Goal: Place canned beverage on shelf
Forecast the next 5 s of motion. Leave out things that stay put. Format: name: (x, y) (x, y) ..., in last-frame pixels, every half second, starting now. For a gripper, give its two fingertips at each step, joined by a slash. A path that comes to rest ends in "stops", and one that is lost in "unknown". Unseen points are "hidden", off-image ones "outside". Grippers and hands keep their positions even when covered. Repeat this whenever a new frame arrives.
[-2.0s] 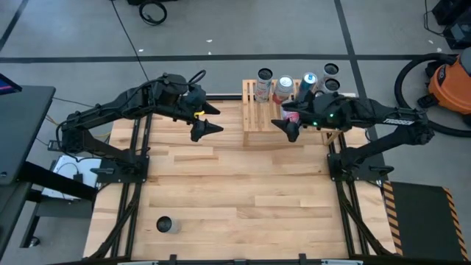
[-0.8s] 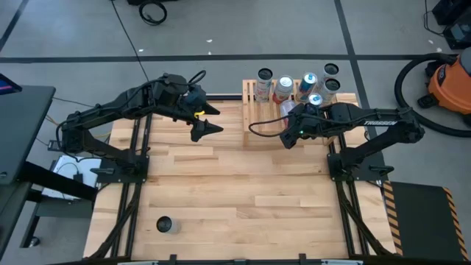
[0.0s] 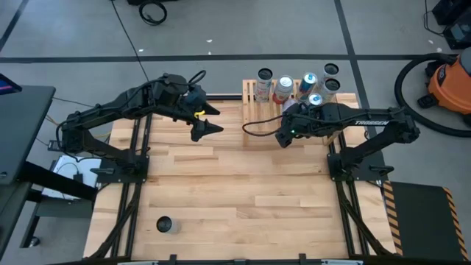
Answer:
robot's right gripper: (280, 132)/(296, 121) (278, 131)/(294, 122) (277, 125)/(295, 122) (277, 121)/(295, 126) (278, 117)/(296, 123) (278, 117)/(296, 123) (276, 119)/(293, 123) (276, 123)/(292, 126) (276, 132)/(293, 133) (277, 128)/(294, 129) (274, 127)/(291, 128)

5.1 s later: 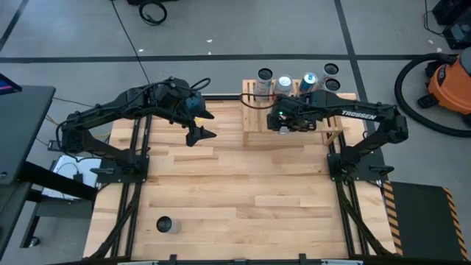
pink and white can: (284, 119) (284, 119) (282, 120) (281, 120) (280, 120) (280, 120) (279, 118) (277, 112) (274, 108) (268, 106) (262, 103)
robot's right gripper: (274, 127)/(290, 128) (275, 126)/(291, 126) (274, 120)/(291, 121) (272, 119)/(288, 120) (273, 121)/(289, 122) (274, 122)/(288, 122) (274, 122)/(288, 121) (273, 122)/(286, 118) (274, 115)/(287, 110) stops

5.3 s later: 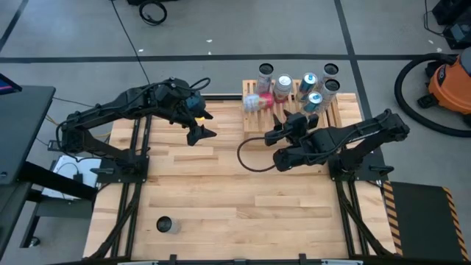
robot's left gripper: (213, 119)/(216, 134) (213, 119)/(217, 134) (219, 113)/(224, 126) (221, 111)/(225, 125) (223, 108)/(226, 124) (227, 102)/(229, 122) (233, 97)/(235, 117) (233, 83)/(239, 100) (244, 86)/(249, 104) (242, 84)/(246, 100) (239, 89)/(243, 104)
robot's right gripper: (274, 114)/(284, 110) (264, 120)/(273, 115) (252, 127)/(258, 118) (253, 125)/(260, 116) (258, 125)/(265, 116) (270, 118)/(278, 109) (268, 128)/(275, 118) (268, 127)/(275, 117) (266, 133)/(272, 123) stops

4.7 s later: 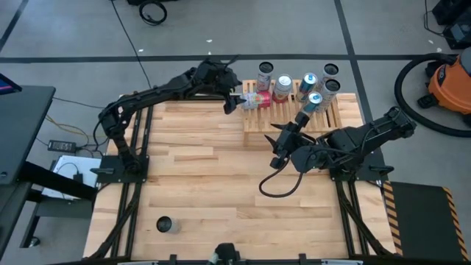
robot's left gripper: (241, 85)/(246, 101) (240, 90)/(243, 106) (242, 96)/(245, 111) (243, 97)/(246, 112) (244, 97)/(246, 111) (244, 99)/(245, 110) (243, 102)/(244, 110) (239, 101)/(240, 109) (233, 102)/(234, 110) (227, 94)/(228, 104) (220, 92)/(221, 103)
robot's right gripper: (266, 135)/(271, 124) (266, 135)/(271, 125) (266, 135)/(272, 125) (266, 135)/(272, 125) (266, 135)/(272, 125) (266, 135)/(272, 125) (265, 138)/(270, 127) (265, 136)/(270, 125) (261, 135)/(270, 117) (257, 119)/(269, 100) (253, 114)/(265, 97)

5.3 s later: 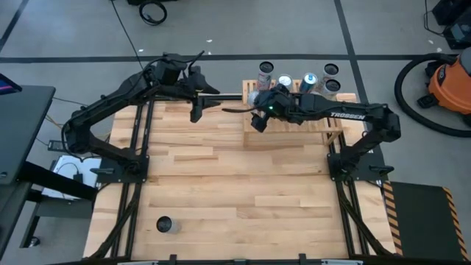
pink and white can: (263, 102) (263, 102) (262, 102) (261, 102) (262, 102) (262, 102) (262, 110) stops
robot's right gripper: (252, 112)/(264, 96) (254, 110)/(266, 94) (257, 113)/(269, 98) (255, 113)/(268, 98) (260, 113)/(272, 101) (263, 115)/(272, 105) (264, 122)/(274, 112) (262, 123)/(273, 110) (262, 118)/(273, 106) (258, 118)/(268, 107) (260, 117)/(269, 108)

